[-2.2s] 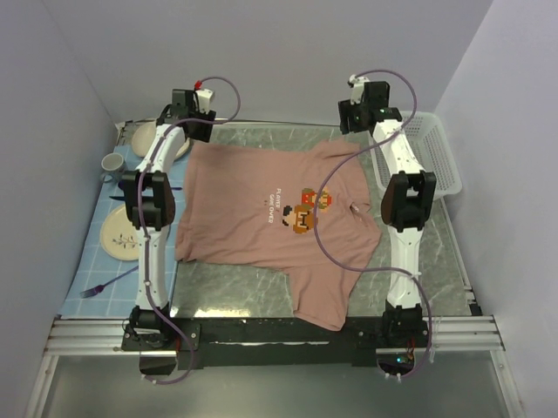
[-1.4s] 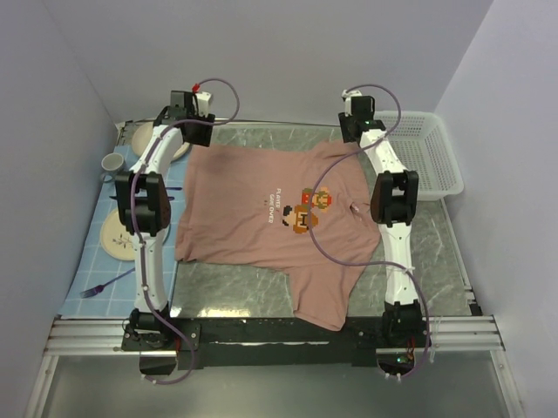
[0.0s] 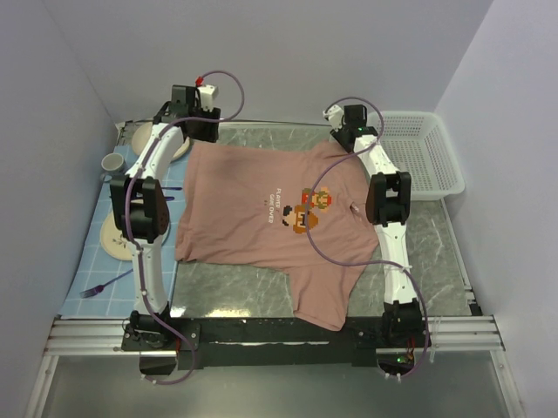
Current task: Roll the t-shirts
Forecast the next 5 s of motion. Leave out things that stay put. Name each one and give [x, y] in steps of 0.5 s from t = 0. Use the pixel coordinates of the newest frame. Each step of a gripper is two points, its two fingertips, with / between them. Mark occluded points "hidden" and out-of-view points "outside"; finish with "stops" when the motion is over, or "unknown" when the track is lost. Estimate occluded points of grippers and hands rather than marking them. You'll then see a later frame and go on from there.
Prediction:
robot's left gripper: [203, 134]/[218, 137] [201, 135]/[216, 139] [201, 137]/[216, 143] [199, 141]/[215, 147] [199, 145]/[214, 150] [203, 140]/[217, 144] [193, 148]/[207, 153] [191, 145]/[206, 150] [198, 144]/[202, 145] stops
robot's right gripper: [349, 146]/[356, 140] [346, 149]/[354, 139] [346, 149]/[352, 142] [347, 152]/[353, 146] [347, 153]/[348, 152] [335, 157]/[351, 141] [336, 141]/[356, 127] [332, 149]/[354, 138] [331, 155]/[353, 149] [338, 157]/[360, 154] [337, 152]/[354, 154]

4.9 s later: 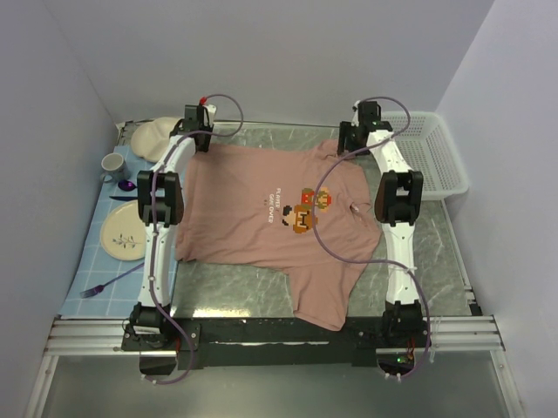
robot's left gripper: [196, 145]/[204, 147] [199, 149]/[207, 151] [197, 145]/[205, 147] [193, 144]/[206, 147] [196, 144]/[211, 148] [196, 149]/[209, 152] [200, 151]/[205, 152] [204, 151]/[204, 151] [204, 138]/[204, 138] [202, 133]/[202, 133] [196, 146]/[196, 146]
robot's right gripper: [338, 153]/[355, 155] [340, 144]/[354, 147] [347, 147]/[355, 149] [351, 155]/[351, 155] [351, 151]/[351, 151] [339, 145]/[350, 144] [349, 155]/[358, 155] [356, 157]/[356, 157] [360, 139]/[360, 139] [360, 127]/[360, 127] [369, 134]/[369, 134]

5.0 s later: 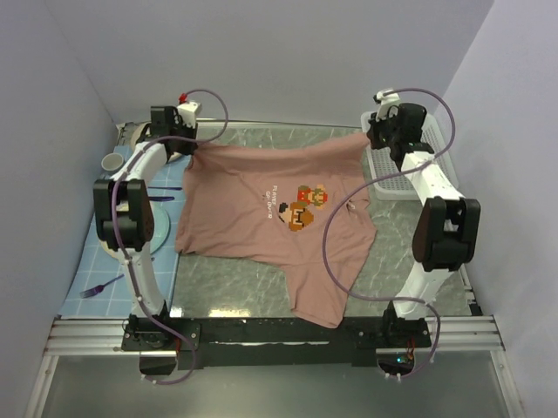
pink printed t-shirt: [280, 214] [280, 225] [281, 232] stops
robot's left gripper: [196, 146]/[196, 146] [191, 160]/[191, 160] [193, 173]/[193, 173] [188, 191]/[189, 191] [174, 174]/[188, 182] [187, 158]/[200, 162] [188, 172]/[200, 176] [186, 173]/[198, 177] stops
robot's right gripper: [369, 134]/[369, 134] [369, 162]/[369, 162] [367, 185]/[367, 185] [365, 214]/[365, 214] [357, 219]/[367, 210] [327, 194]/[336, 184] [326, 201]/[332, 193] [326, 205]/[331, 198] [327, 208]/[332, 201] [325, 208]/[329, 203] [325, 205]/[325, 205]

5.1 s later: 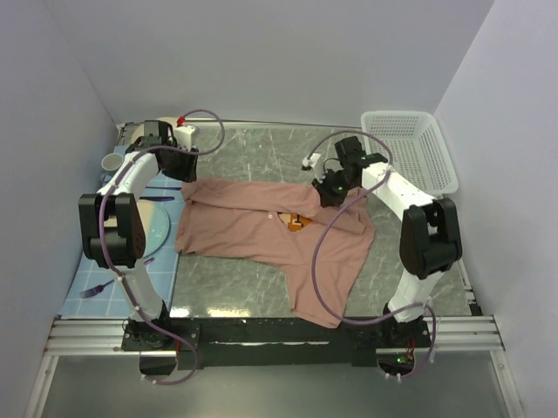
robot's left gripper: [183, 175]/[196, 179] [183, 174]/[197, 178] [185, 166]/[197, 169] [187, 171]/[198, 174] [179, 176]/[192, 179] [184, 180]/[193, 182] [190, 181]/[190, 181] [173, 174]/[173, 174] stops
robot's right gripper: [322, 206]/[322, 206] [311, 226]/[315, 220] [339, 184]/[347, 180] [354, 190]/[360, 188] [354, 190]/[361, 187] [354, 191]/[361, 187] [354, 189]/[361, 186] [353, 181]/[361, 177] [347, 179]/[355, 176] stops

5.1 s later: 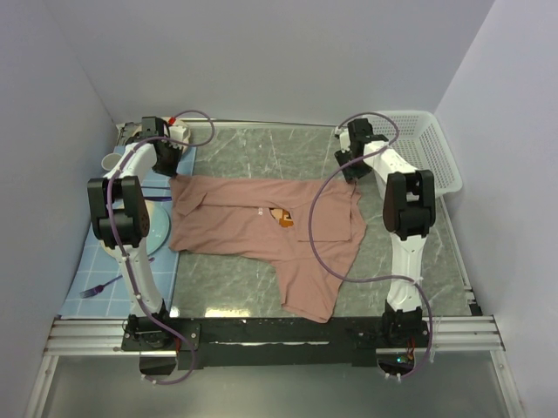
pink printed t-shirt: [273, 230] [272, 228] [272, 227] [272, 165] [292, 163] [300, 191] [287, 205] [274, 219] stops
robot's left gripper: [175, 176]/[175, 176] [175, 176]/[175, 176] [172, 169]/[172, 169] [140, 110]/[140, 110] [98, 99]/[98, 99] [126, 138]/[126, 138] [177, 199]/[177, 199] [177, 175]/[177, 175] [176, 171]/[177, 171] [172, 168]/[178, 170] [161, 152]/[178, 155]
robot's right gripper: [348, 182]/[358, 178] [355, 182]/[356, 182] [355, 170]/[355, 170] [394, 114]/[394, 114] [472, 117]/[472, 117] [441, 159]/[441, 159] [369, 185]/[369, 185] [358, 153]/[358, 153] [358, 150]/[358, 150] [358, 157]/[358, 157] [346, 147]/[361, 137]

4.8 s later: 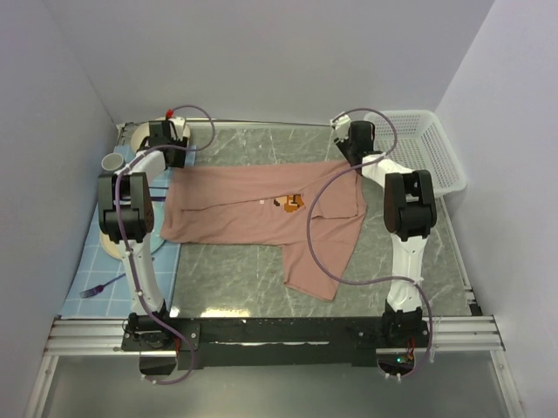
robot's left gripper: [166, 159]/[180, 162] [161, 148]/[177, 153] [185, 198]/[186, 198] [180, 198]/[188, 203] [174, 206]/[183, 215] [165, 209]/[177, 216] [161, 210]/[172, 217] [162, 211]/[173, 217] [163, 217]/[172, 226] [169, 231]/[173, 242] [175, 237]/[177, 243]
robot's right gripper: [352, 152]/[361, 146] [346, 155]/[358, 144] [351, 209]/[351, 209] [363, 204]/[363, 204] [365, 230]/[367, 216] [350, 293]/[345, 282] [349, 307]/[343, 296] [346, 296]/[341, 286] [344, 292]/[344, 292] [347, 283]/[347, 283] [348, 281]/[348, 281]

